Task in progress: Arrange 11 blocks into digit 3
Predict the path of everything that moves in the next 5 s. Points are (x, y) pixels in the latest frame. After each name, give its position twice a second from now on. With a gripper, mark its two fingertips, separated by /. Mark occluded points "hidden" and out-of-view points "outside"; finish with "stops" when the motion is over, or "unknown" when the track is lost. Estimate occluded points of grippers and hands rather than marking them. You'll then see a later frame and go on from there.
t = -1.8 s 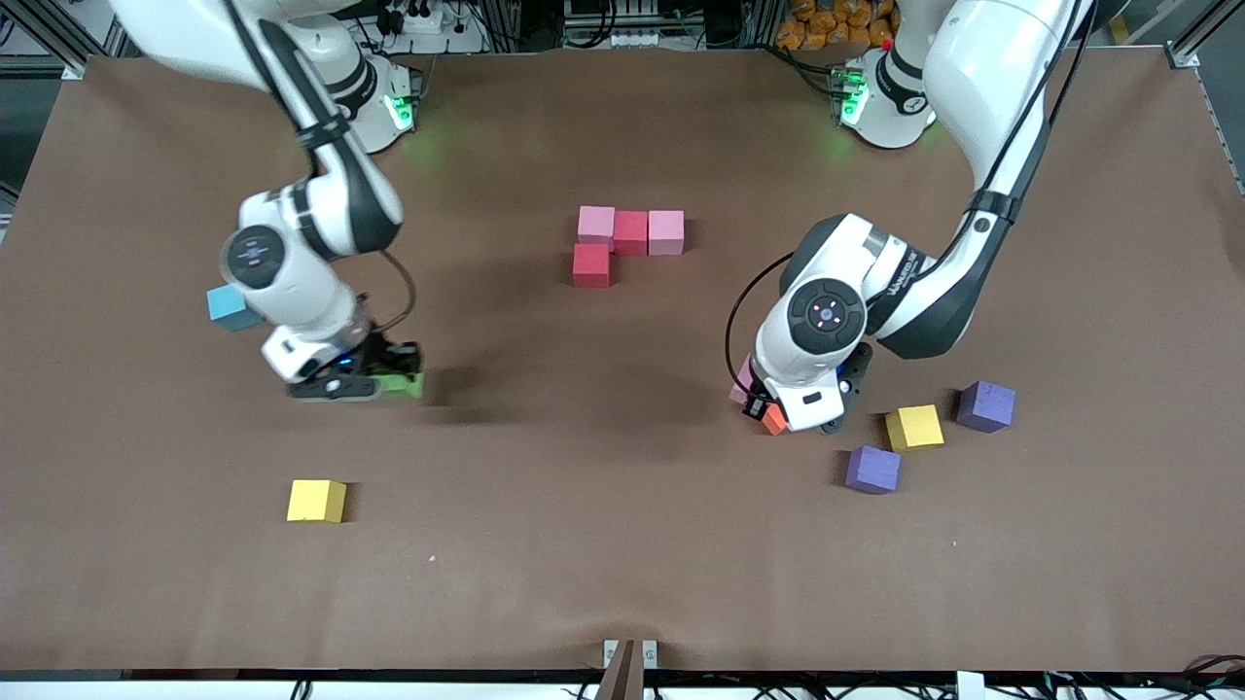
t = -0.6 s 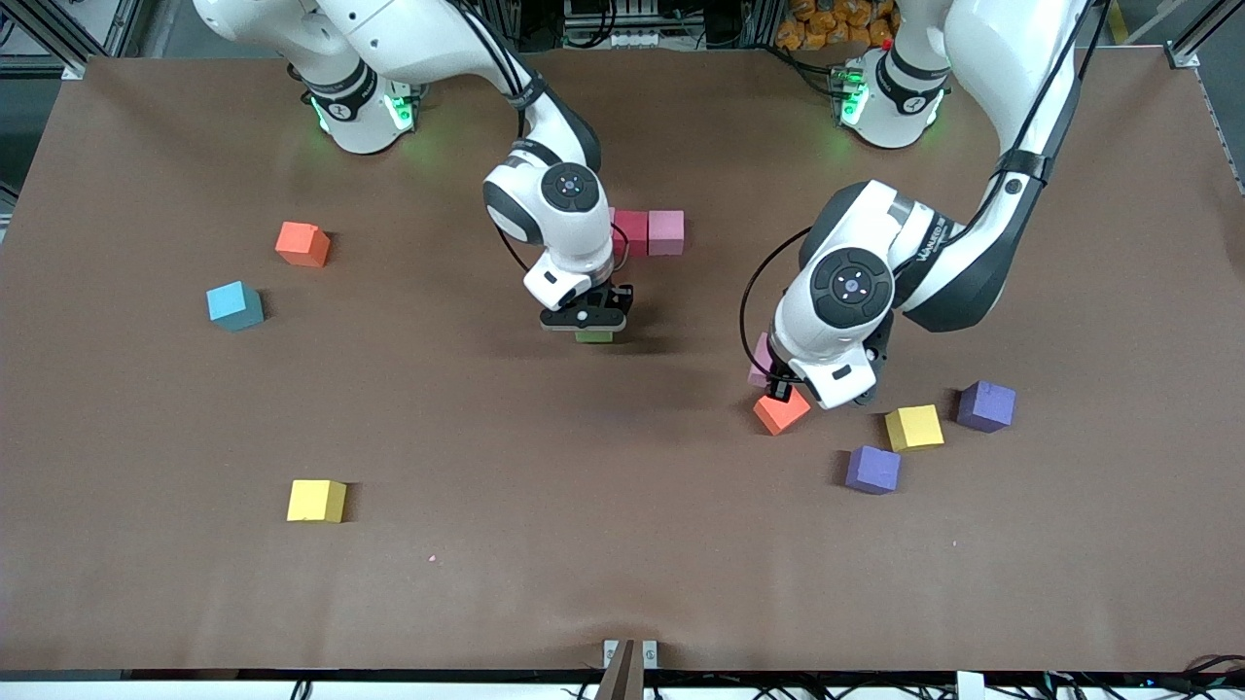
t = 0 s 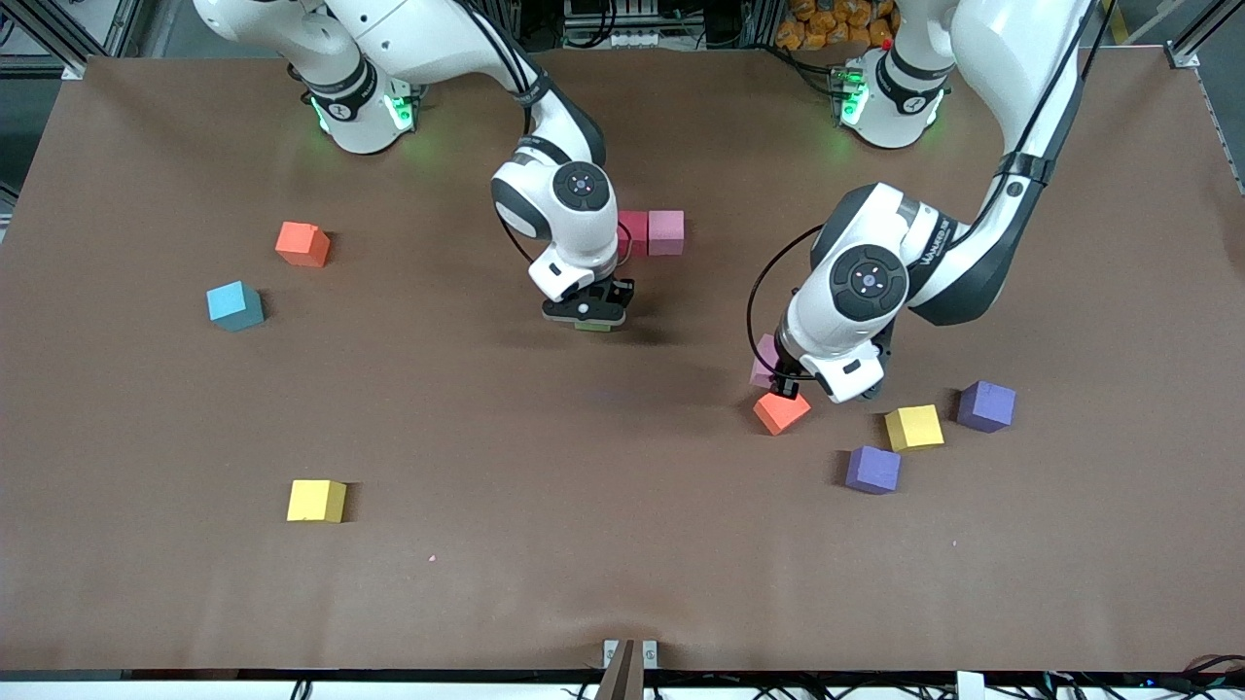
pink block: (774, 364) (761, 343) (744, 329) (704, 307) (698, 311) (692, 312) (685, 310) (683, 309) (679, 306) (666, 302) (650, 298)
robot's left gripper: (777, 380)/(784, 347) (764, 357)/(770, 325) (747, 344)/(752, 313) (706, 323)/(710, 293) (702, 326)/(706, 296) (693, 327)/(696, 297) (688, 325)/(692, 296) (686, 323)/(689, 294) (682, 321)/(686, 292) (675, 318)/(675, 288) (653, 312)/(653, 283)
robot's right gripper: (579, 310)/(606, 312) (581, 303)/(608, 305) (580, 302)/(607, 305) (578, 301)/(605, 303) (579, 299)/(606, 301) (578, 299)/(605, 301) (578, 299)/(605, 301) (565, 294)/(613, 297) (553, 288)/(604, 293) (449, 362)/(505, 373) (314, 440)/(371, 449)

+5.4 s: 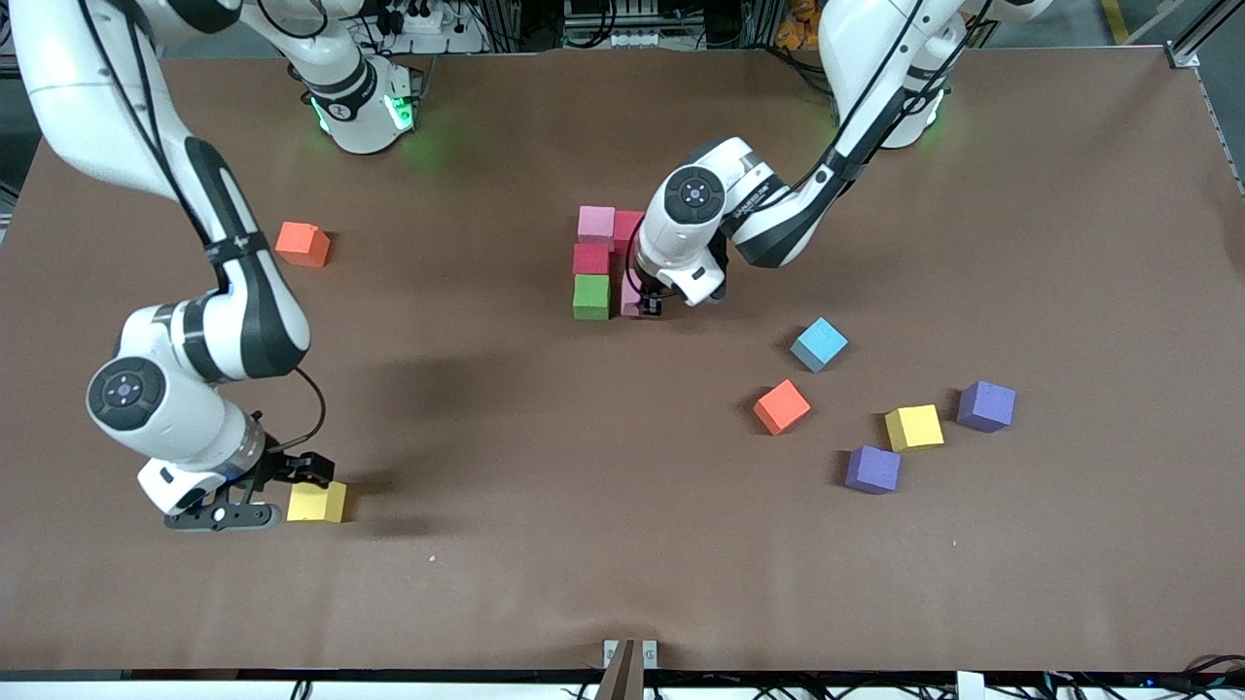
yellow block: (317, 502) (317, 502) (318, 500) (328, 495) (350, 484) (412, 462) (483, 419) (501, 381) (532, 357) (556, 350) (578, 344)
robot's left gripper: (642, 306)/(643, 277) (634, 305)/(636, 277) (633, 307)/(634, 279) (632, 307)/(633, 279) (630, 309)/(631, 281) (629, 311)/(630, 283) (627, 317)/(630, 274) (628, 317)/(631, 270) (664, 330)/(669, 281) (751, 383)/(766, 332) (800, 420)/(827, 374)
robot's right gripper: (261, 487)/(321, 484) (266, 505)/(322, 501) (278, 515)/(331, 507) (313, 519)/(345, 514) (332, 505)/(361, 500) (393, 481)/(422, 479) (473, 437)/(502, 436) (478, 396)/(507, 398) (517, 365)/(545, 370) (539, 360)/(567, 367) (565, 362)/(592, 367)

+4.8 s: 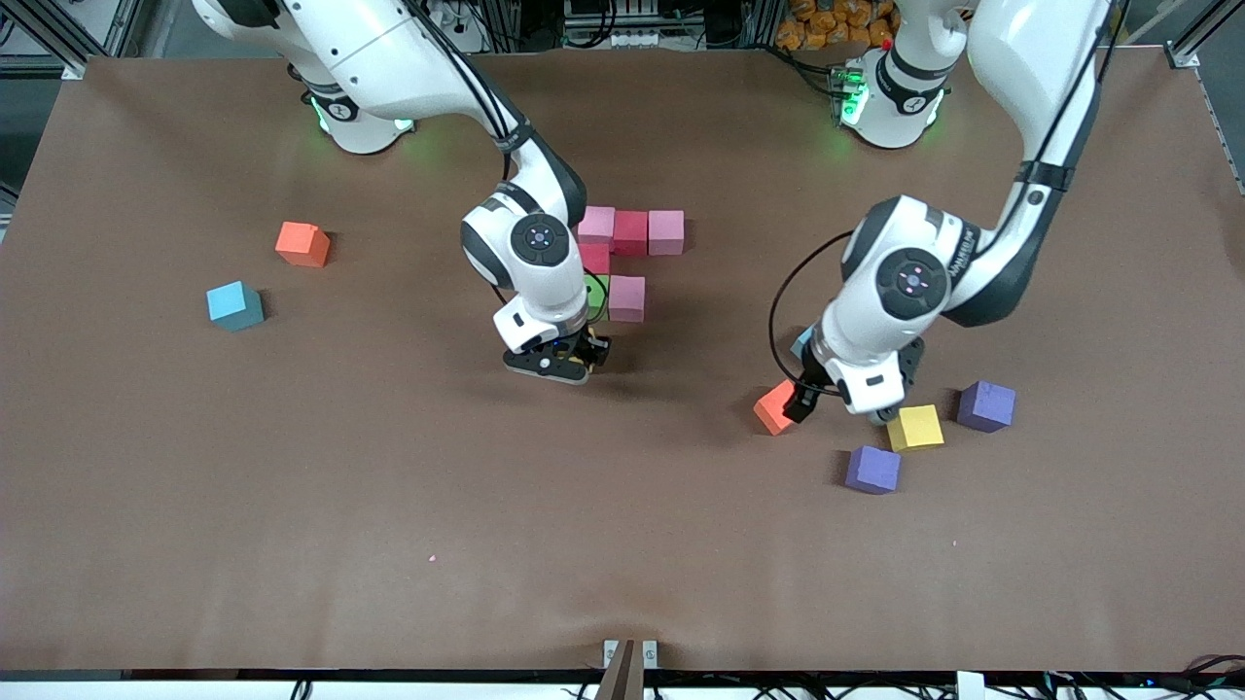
orange block: (782, 406) (782, 406) (782, 406) (783, 406) (783, 405) (784, 405) (783, 406) (770, 399) (744, 384) (722, 368) (709, 348)
robot's left gripper: (790, 409)/(813, 360) (797, 437)/(827, 394) (787, 441)/(820, 401) (770, 433)/(804, 395) (774, 427)/(809, 391) (777, 424)/(806, 395) (783, 426)/(805, 403) (764, 422)/(779, 393) (744, 407)/(756, 376) (720, 386)/(729, 354) (708, 361)/(715, 329)
robot's right gripper: (558, 361)/(585, 367) (579, 357)/(606, 361) (577, 350)/(604, 354) (577, 347)/(604, 350) (578, 343)/(605, 346) (579, 342)/(606, 346) (579, 342)/(606, 346) (576, 344)/(604, 348) (576, 345)/(603, 348) (570, 343)/(610, 347) (560, 346)/(611, 352)

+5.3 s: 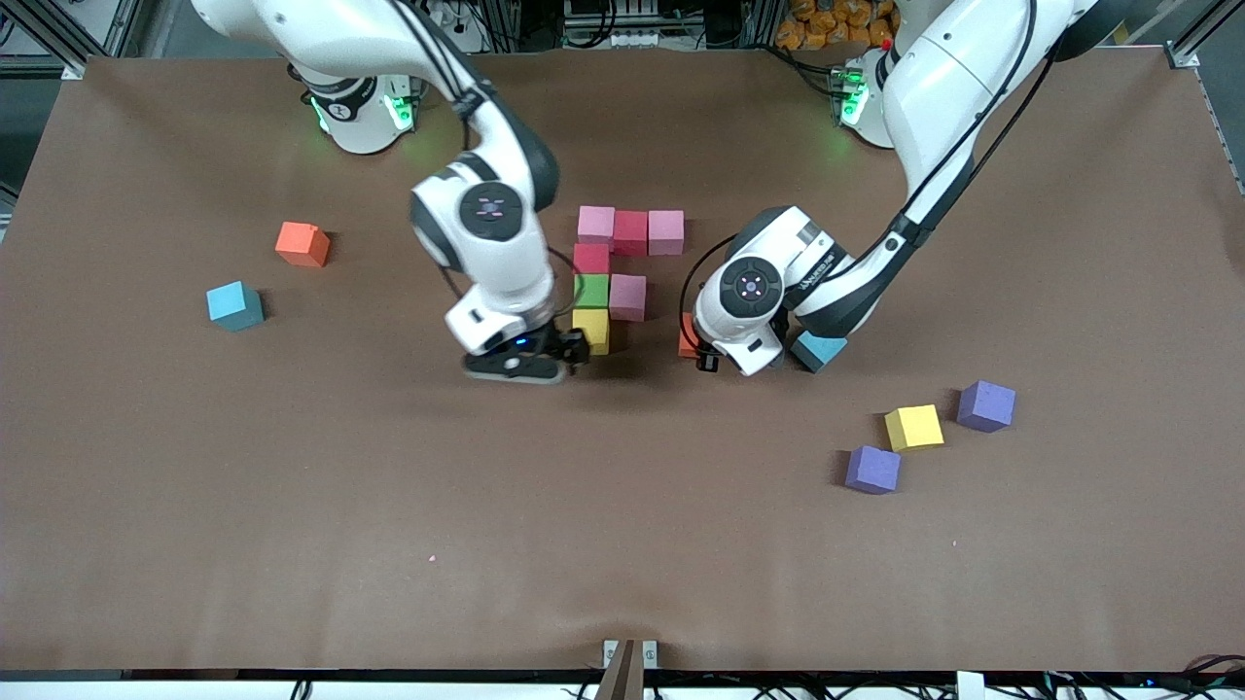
orange block: (700, 336) (685, 322) (678, 314) (676, 312) (672, 307) (668, 303) stops
light blue block: (235, 305) (235, 305) (235, 305) (235, 305) (235, 305) (236, 306) (237, 307) (265, 333) (343, 372) (446, 395) (528, 402)
robot's left gripper: (702, 353)/(705, 321) (684, 336)/(684, 305) (681, 329)/(682, 299) (680, 328)/(679, 299) (678, 324)/(678, 294) (671, 316)/(671, 287) (667, 315)/(668, 286) (667, 321)/(667, 277) (657, 320)/(658, 273) (678, 325)/(680, 277) (771, 363)/(781, 312)
robot's right gripper: (511, 366)/(567, 371) (363, 396)/(423, 395) (237, 375)/(297, 365) (170, 335)/(224, 324) (201, 312)/(250, 296) (202, 313)/(248, 291) (215, 313)/(252, 294) (242, 342)/(270, 328) (321, 372)/(354, 362) (431, 393)/(463, 387) (515, 402)/(546, 402)

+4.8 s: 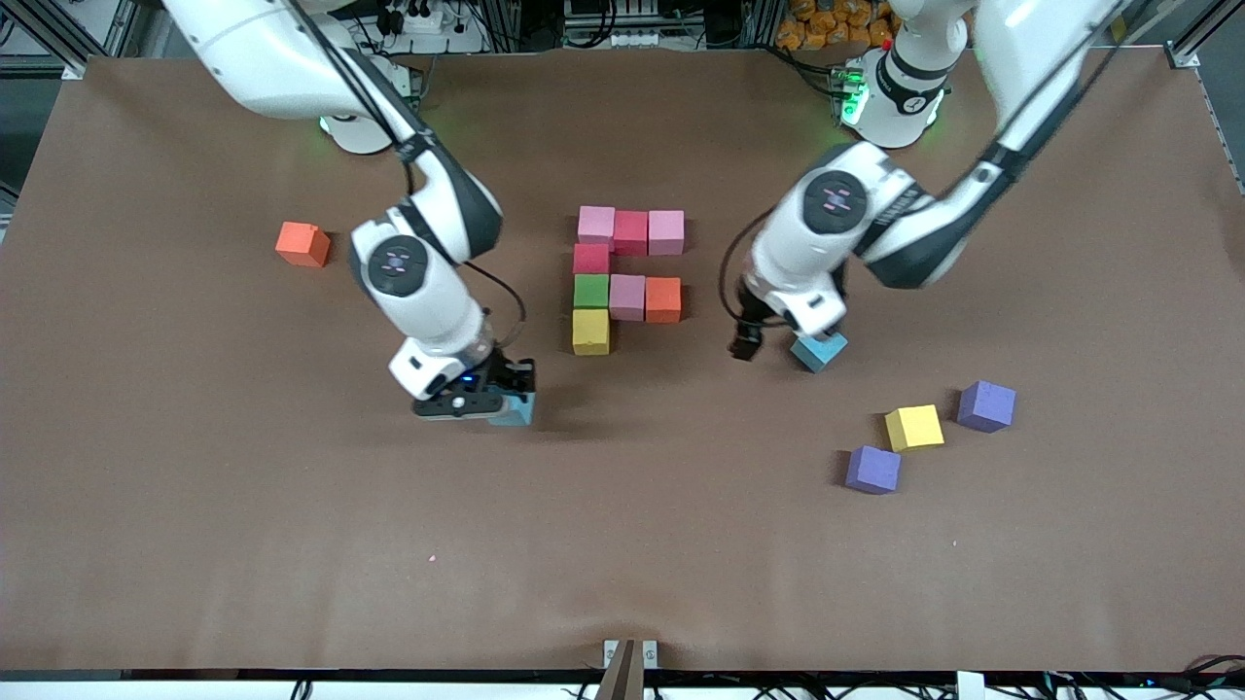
light blue block: (510, 404) (567, 397) (589, 378) (590, 370) (591, 363) stops
robot's left gripper: (739, 351)/(746, 299) (823, 382)/(840, 331) (868, 396)/(891, 345) (917, 386)/(950, 343) (885, 374)/(921, 334) (837, 362)/(873, 325) (815, 353)/(850, 319) stops
robot's right gripper: (493, 400)/(525, 399) (555, 396)/(586, 397) (578, 377)/(608, 378) (575, 374)/(604, 375) (575, 364)/(605, 365) (577, 359)/(607, 359) (575, 359)/(608, 359) (561, 358)/(611, 360) (544, 360)/(600, 364) (396, 373)/(461, 382) (194, 343)/(268, 345)

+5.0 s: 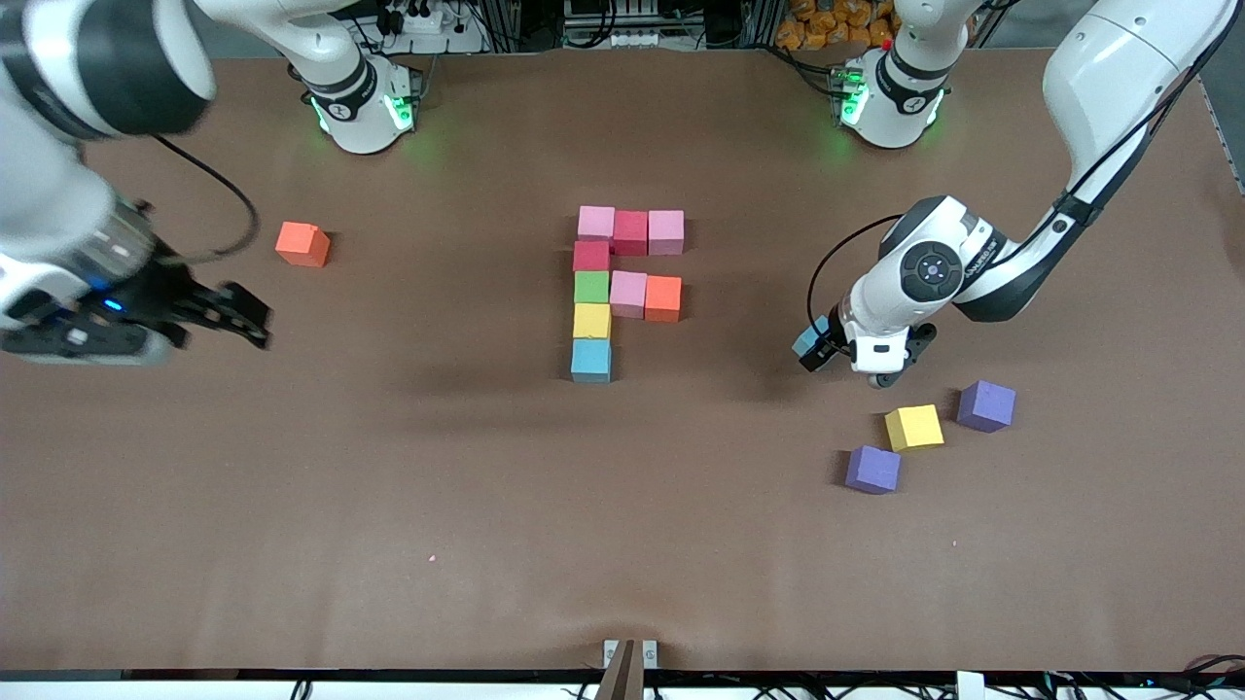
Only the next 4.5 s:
light blue block: (819, 344) (819, 344) (819, 344) (820, 344) (825, 344) (823, 344) (821, 344) (819, 344) (801, 345) (782, 346)
robot's left gripper: (810, 360)/(842, 325) (808, 361)/(840, 325) (807, 362)/(839, 327) (803, 362)/(835, 325) (798, 355)/(830, 319) (803, 353)/(835, 316) (804, 353)/(836, 317) (809, 356)/(842, 320) (812, 352)/(835, 328) (782, 357)/(799, 334)
robot's right gripper: (184, 339)/(260, 340) (44, 274)/(131, 281) (23, 264)/(112, 269) (15, 264)/(106, 262) (19, 268)/(109, 259) (67, 279)/(146, 272) (87, 283)/(165, 280) (83, 291)/(161, 285) (61, 291)/(141, 283) (59, 286)/(137, 282)

